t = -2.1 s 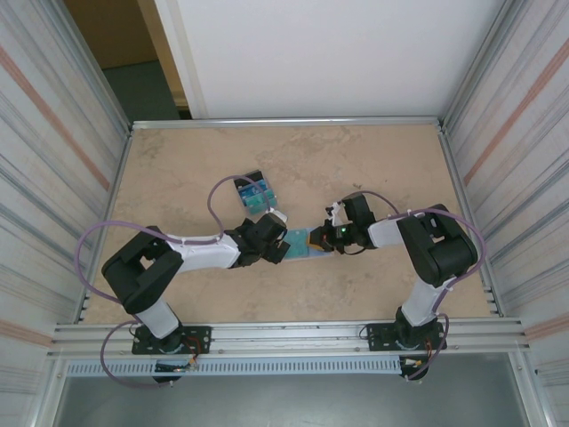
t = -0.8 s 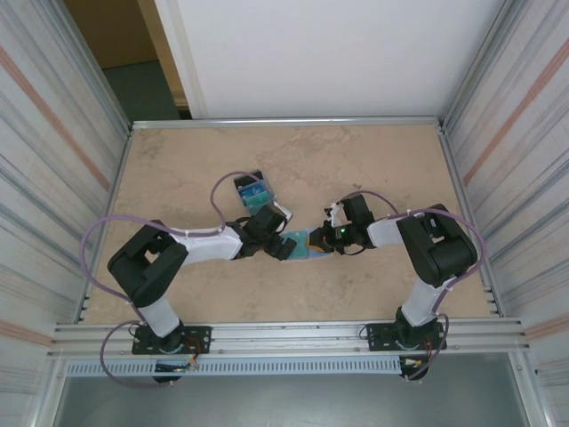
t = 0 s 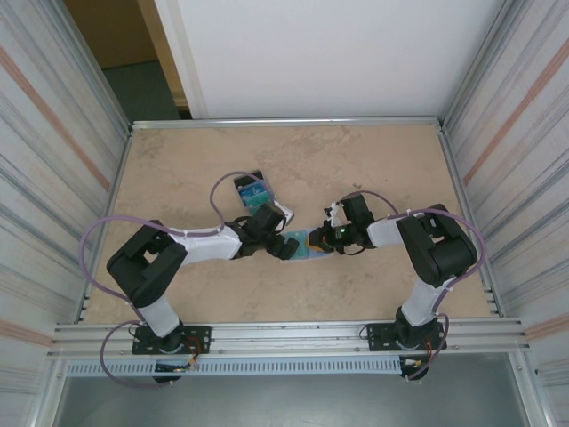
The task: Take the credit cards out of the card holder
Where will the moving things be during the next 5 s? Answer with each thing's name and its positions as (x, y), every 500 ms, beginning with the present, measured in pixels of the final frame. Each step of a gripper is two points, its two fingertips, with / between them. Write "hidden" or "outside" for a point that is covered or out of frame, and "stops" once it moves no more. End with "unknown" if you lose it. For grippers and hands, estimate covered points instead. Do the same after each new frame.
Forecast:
teal credit card: (297, 244) (297, 244) (298, 244) (299, 244) (302, 244) (305, 244) (306, 244) (305, 242) (307, 240) (310, 238) (310, 234)
robot's left gripper: (268, 228)/(293, 244) (266, 230)/(290, 245) (266, 230)/(291, 245) (266, 229)/(291, 244) (266, 229)/(290, 244) (264, 229)/(289, 244) (272, 222)/(296, 240) (270, 227)/(294, 244) (270, 227)/(294, 245) (267, 228)/(291, 245) (257, 212)/(285, 228)
robot's right gripper: (306, 243)/(306, 243) (305, 241)/(306, 242) (306, 240)/(306, 241) (307, 240)/(307, 240) (311, 242)/(311, 242) (314, 241)/(315, 241) (315, 242)/(315, 243) (309, 239)/(312, 241) (305, 239)/(307, 240) (311, 240)/(311, 240) (316, 230)/(316, 230)

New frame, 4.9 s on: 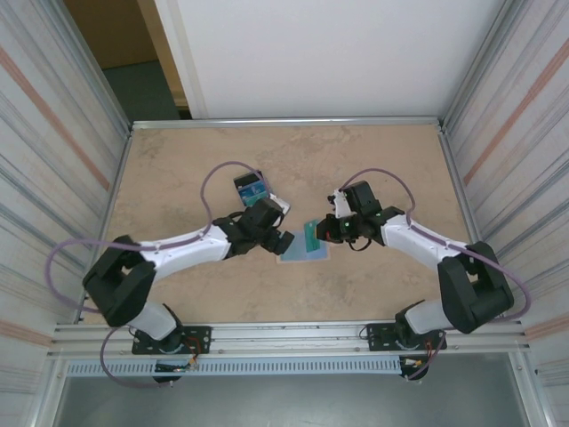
teal credit card: (312, 236) (304, 229) (297, 234) (292, 236) (281, 224) (270, 210) (276, 206) (278, 213) (275, 209) (273, 206) (269, 203)
robot's left gripper: (260, 219)/(286, 236) (259, 201)/(277, 217) (287, 213)/(291, 232) (293, 235)/(293, 235) (273, 220)/(273, 220) (262, 210)/(262, 210) (263, 204)/(264, 205) (259, 189)/(274, 205) (272, 213)/(279, 227) (279, 225)/(279, 225) (262, 201)/(262, 201)
robot's right gripper: (316, 233)/(316, 233) (311, 225)/(311, 225) (301, 230)/(301, 230) (298, 236)/(300, 232) (307, 224)/(319, 216) (292, 211)/(299, 206) (277, 205)/(277, 205) (280, 213)/(280, 213) (285, 224)/(285, 224) (285, 226)/(285, 225) (298, 212)/(313, 202)

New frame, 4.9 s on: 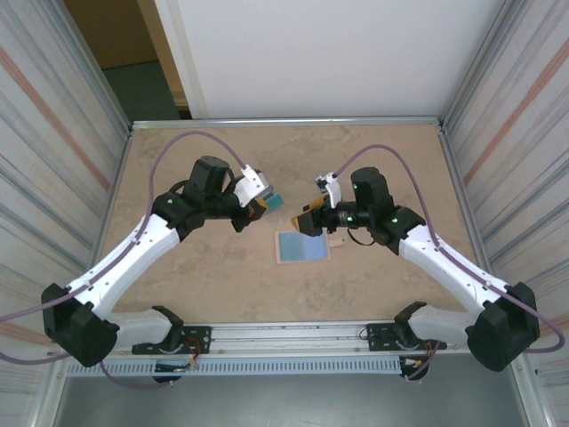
robot's left gripper: (266, 207)/(266, 207) (257, 196)/(257, 196) (262, 196)/(262, 196) (263, 194)/(263, 194) (259, 196)/(259, 196) (259, 195)/(261, 200) (252, 189)/(259, 198) (209, 196)/(239, 209) (201, 205)/(233, 210) stops
robot's right gripper: (293, 218)/(304, 208) (315, 203)/(342, 197) (321, 203)/(350, 200) (321, 202)/(350, 200) (320, 203)/(349, 201) (317, 206)/(347, 203) (306, 236)/(326, 231) (289, 247)/(301, 242) (283, 255)/(295, 249) (280, 254)/(294, 249) (290, 251)/(295, 249)

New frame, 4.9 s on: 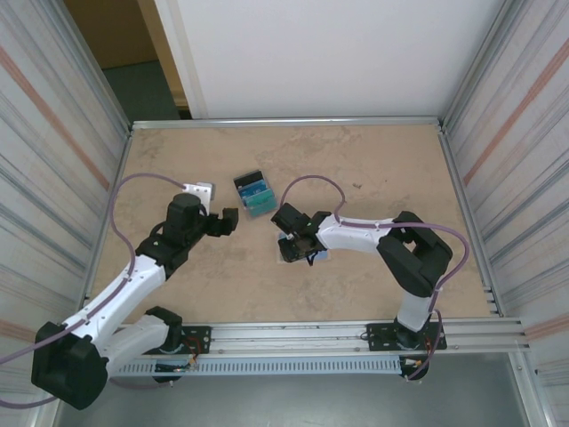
robot's left gripper: (201, 205)/(232, 209) (198, 205)/(229, 207) (199, 204)/(231, 206) (204, 205)/(235, 208) (217, 204)/(248, 214) (241, 210)/(269, 228) (258, 221)/(281, 241) (263, 222)/(286, 243) stops
robot's right gripper: (288, 252)/(294, 249) (286, 250)/(296, 246) (280, 250)/(291, 245) (283, 249)/(292, 246) (294, 244)/(297, 243) (312, 243)/(320, 242) (326, 235)/(338, 235) (315, 235)/(326, 236) (304, 238)/(312, 240) (302, 237)/(306, 239) (300, 240)/(302, 242)

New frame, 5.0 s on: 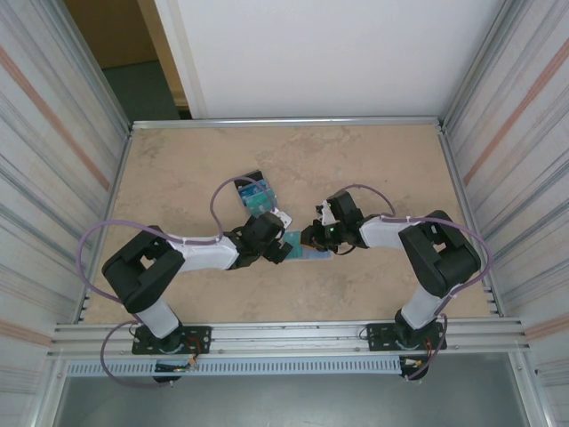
teal credit card: (292, 246) (292, 246) (292, 246) (291, 245) (291, 245) (291, 245) (296, 244) (301, 245) stops
robot's left gripper: (262, 226)/(285, 244) (262, 226)/(285, 244) (262, 226)/(285, 244) (262, 226)/(285, 244) (261, 226)/(285, 244) (260, 225)/(284, 243) (261, 225)/(285, 243) (260, 226)/(284, 244) (266, 223)/(290, 242) (274, 227)/(296, 247) (274, 227)/(296, 247)
robot's right gripper: (300, 240)/(302, 242) (301, 241)/(302, 242) (302, 245)/(304, 246) (301, 244)/(302, 245) (299, 244)/(300, 245) (299, 244)/(299, 244) (304, 243)/(304, 243) (309, 245)/(309, 245) (311, 247)/(311, 247) (312, 246)/(313, 247) (305, 245)/(308, 247)

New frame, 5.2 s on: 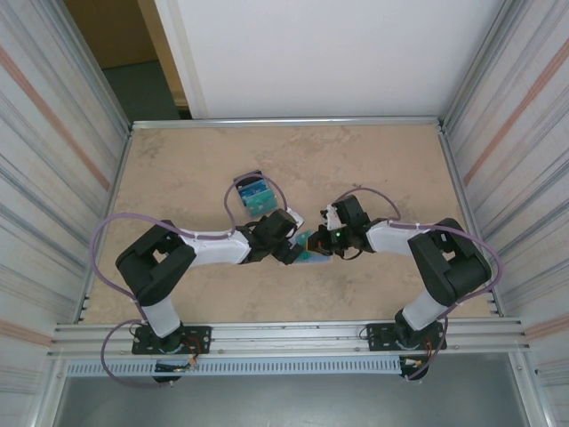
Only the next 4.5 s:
teal credit card: (302, 246) (308, 235) (303, 230) (290, 236) (288, 235) (276, 221) (263, 207) (267, 208) (275, 221) (281, 232)
robot's left gripper: (274, 227)/(296, 247) (268, 210)/(294, 229) (258, 196)/(275, 214) (278, 217)/(282, 236) (284, 235)/(284, 235) (261, 216)/(261, 216) (255, 208)/(255, 208) (256, 208)/(256, 208) (248, 197)/(259, 209) (272, 220)/(277, 231)
robot's right gripper: (307, 247)/(307, 247) (315, 234)/(315, 234) (307, 229)/(307, 228) (293, 237)/(293, 237) (294, 240)/(296, 237) (303, 221)/(318, 213) (278, 214)/(289, 211) (271, 205)/(271, 205) (278, 219)/(278, 219) (285, 231)/(286, 231)

